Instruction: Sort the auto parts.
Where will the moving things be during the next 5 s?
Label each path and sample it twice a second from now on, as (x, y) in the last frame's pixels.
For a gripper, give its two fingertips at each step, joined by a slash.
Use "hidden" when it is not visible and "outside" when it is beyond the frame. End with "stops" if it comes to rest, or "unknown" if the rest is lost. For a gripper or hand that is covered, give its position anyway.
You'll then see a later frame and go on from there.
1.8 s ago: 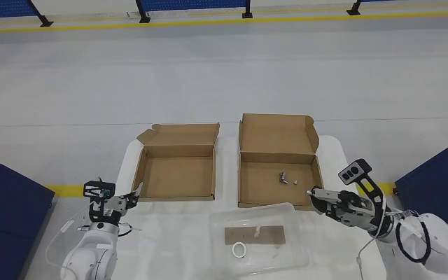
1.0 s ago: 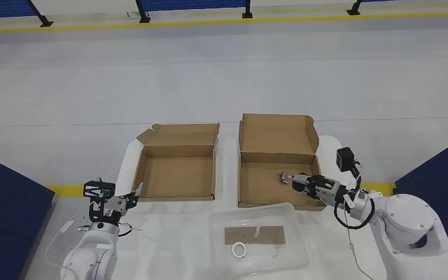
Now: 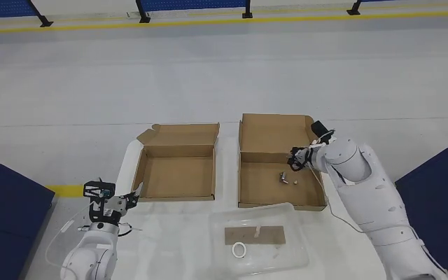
small metal nut: (291, 154) hidden hidden hidden hidden (270, 176) stops
robot's left gripper: (101, 178)/(145, 183) (101, 178)/(145, 183) (101, 178)/(145, 183) (101, 178)/(145, 183) (101, 178)/(145, 183) (101, 178)/(145, 183) (101, 178)/(145, 183) (101, 178)/(145, 183) (101, 178)/(145, 183) (101, 178)/(145, 183) (117, 179)/(159, 192)
robot's right gripper: (288, 156)/(288, 157) (286, 161)/(287, 161) (276, 168)/(277, 168) (271, 174)/(271, 174) (270, 175)/(271, 175) (264, 171)/(275, 177) (251, 159)/(279, 175) (269, 178)/(290, 190) (307, 211)/(306, 212) (316, 220)/(309, 217) (316, 220)/(309, 217)

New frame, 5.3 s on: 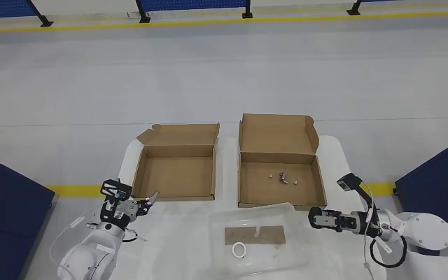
robot's left gripper: (120, 179)/(161, 193) (139, 183)/(174, 211) (177, 194)/(197, 239) (190, 200)/(207, 246) (221, 209)/(231, 258) (227, 216)/(235, 263) (230, 215)/(239, 262) (230, 216)/(237, 262) (228, 214)/(235, 259) (228, 216)/(232, 260) (232, 220)/(235, 264)

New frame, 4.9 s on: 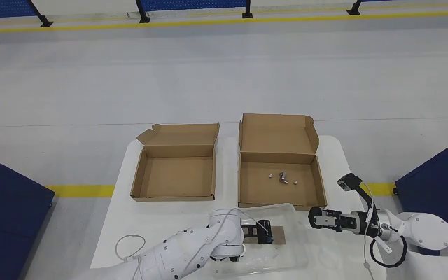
robot's left gripper: (232, 220)/(235, 264) (234, 231)/(236, 252) (236, 236)/(237, 251) (236, 239)/(237, 249) (237, 239)/(237, 251) (236, 237)/(237, 250) (236, 236)/(237, 249) (237, 237)/(238, 250) (237, 238)/(238, 249) (238, 242)/(238, 243) (235, 239)/(235, 241)

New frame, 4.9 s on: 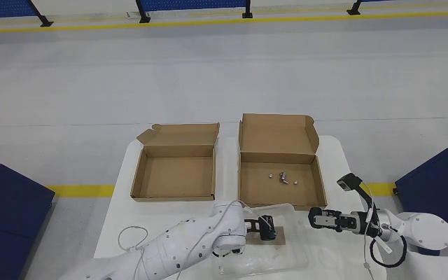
white ring: (237, 246) (239, 239) (232, 229) (233, 226) (235, 222) (228, 216) (222, 215) (217, 212) (205, 210) (199, 206) (197, 205)
robot's left gripper: (236, 240)/(236, 241) (239, 233)/(239, 235) (232, 222)/(232, 223) (236, 220)/(236, 221) (239, 217)/(239, 219) (228, 208)/(228, 209) (223, 207)/(223, 209) (218, 202)/(219, 204) (207, 202)/(207, 203) (196, 195)/(197, 197) (196, 195)/(197, 197)

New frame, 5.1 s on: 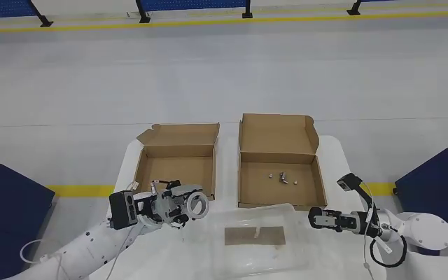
white ring: (197, 205) (190, 202) (176, 199) (168, 203) (153, 209) (160, 203) (157, 199) (153, 195) (168, 191) (206, 181) (207, 170)
robot's left gripper: (196, 195)/(197, 197) (188, 187)/(189, 189) (170, 186)/(170, 188) (182, 192)/(183, 195) (155, 194)/(155, 197) (150, 189)/(151, 191) (157, 188)/(158, 191) (152, 181)/(153, 183) (167, 178)/(168, 181) (205, 171)/(205, 173) (212, 168)/(212, 169)

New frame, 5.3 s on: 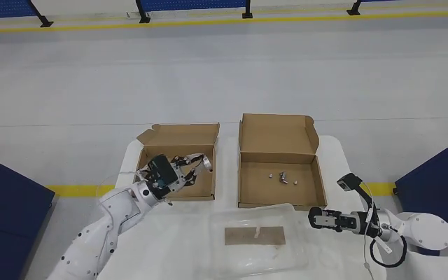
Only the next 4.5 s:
white ring: (207, 164) (198, 155) (188, 152) (180, 155) (175, 162) (173, 172) (178, 176) (186, 176) (183, 174) (178, 171)
robot's left gripper: (205, 156)/(206, 157) (197, 151)/(197, 152) (182, 147)/(183, 148) (175, 151)/(176, 152) (170, 155)/(171, 155) (166, 175)/(167, 175) (172, 176)/(173, 176) (180, 176)/(181, 176) (178, 175)/(179, 175) (172, 172)/(173, 172)

